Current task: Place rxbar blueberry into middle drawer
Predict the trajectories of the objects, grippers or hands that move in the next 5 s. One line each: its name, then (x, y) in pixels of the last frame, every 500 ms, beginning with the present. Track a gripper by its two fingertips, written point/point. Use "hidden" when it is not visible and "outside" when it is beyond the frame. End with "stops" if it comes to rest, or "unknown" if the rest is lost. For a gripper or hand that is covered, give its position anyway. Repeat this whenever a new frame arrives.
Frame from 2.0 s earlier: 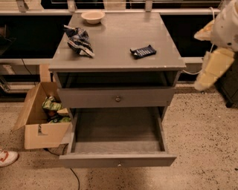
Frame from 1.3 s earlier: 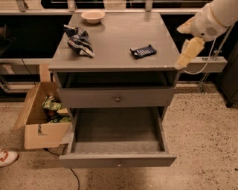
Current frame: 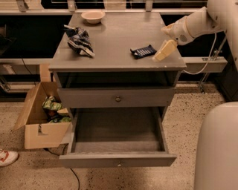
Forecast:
dark blue snack bar: (143, 52) (143, 52) (143, 52) (143, 52) (143, 52) (143, 52) (142, 52) (142, 53) (148, 49) (147, 49) (146, 49)
robot gripper with yellow fingers: (154, 60)/(162, 30) (147, 58)/(161, 34) (139, 58)/(155, 37) (131, 58)/(149, 40) (127, 59)/(145, 41) (125, 59)/(142, 43) (128, 58)/(138, 46) (130, 56)/(134, 49) (137, 50)/(139, 46) (137, 51)/(143, 40) (136, 53)/(144, 38)

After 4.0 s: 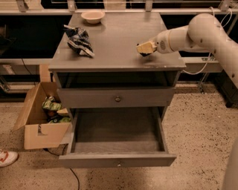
dark blue snack bar: (148, 49) (147, 49) (146, 49) (144, 52) (144, 68) (144, 88) (141, 105) (138, 122) (131, 131) (125, 135) (123, 137)
robot gripper with yellow fingers: (137, 50)/(139, 46) (137, 51)/(143, 40) (136, 53)/(144, 38) (135, 56)/(142, 41) (134, 73)/(140, 56) (134, 94)/(139, 76) (132, 111)/(137, 94) (129, 128)/(134, 112) (124, 135)/(129, 121) (118, 138)/(125, 126) (115, 140)/(122, 128)

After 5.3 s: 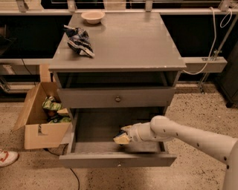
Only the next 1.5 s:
dark blue snack bar: (122, 137) (121, 138) (117, 143) (114, 147)
robot gripper with yellow fingers: (114, 140)/(121, 129) (114, 141)/(120, 129) (115, 145)/(125, 128) (116, 148)/(129, 126)

